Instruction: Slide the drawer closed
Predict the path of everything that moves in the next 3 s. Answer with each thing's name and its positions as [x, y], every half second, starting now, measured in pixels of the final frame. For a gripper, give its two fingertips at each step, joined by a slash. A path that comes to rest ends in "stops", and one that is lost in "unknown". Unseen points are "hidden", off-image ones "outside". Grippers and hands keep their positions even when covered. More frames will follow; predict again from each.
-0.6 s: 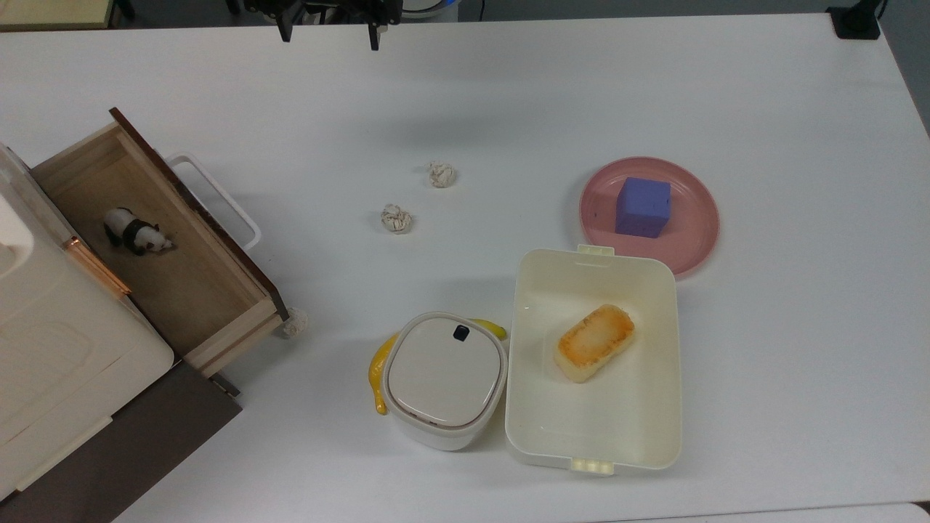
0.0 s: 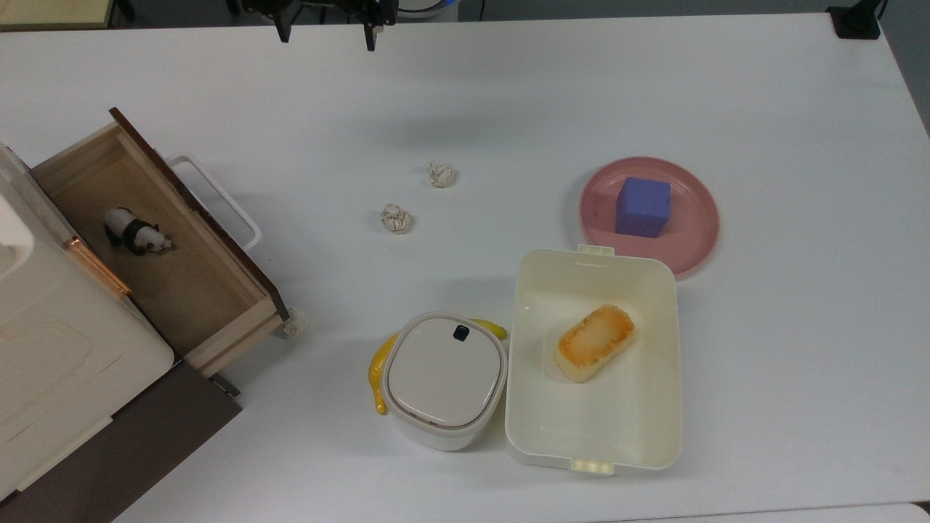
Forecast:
wooden drawer with white handle: [154, 247] [154, 247] [149, 250] [121, 270] [71, 304] stops
toy panda: [137, 232] [137, 232] [133, 235] [118, 244] hidden hidden hidden
gripper: [291, 37]/[370, 45] [320, 56]/[350, 64] [281, 158]/[297, 173] [204, 223]/[215, 238] [139, 238]/[149, 254] [237, 145]/[281, 164] [304, 76]/[383, 86]

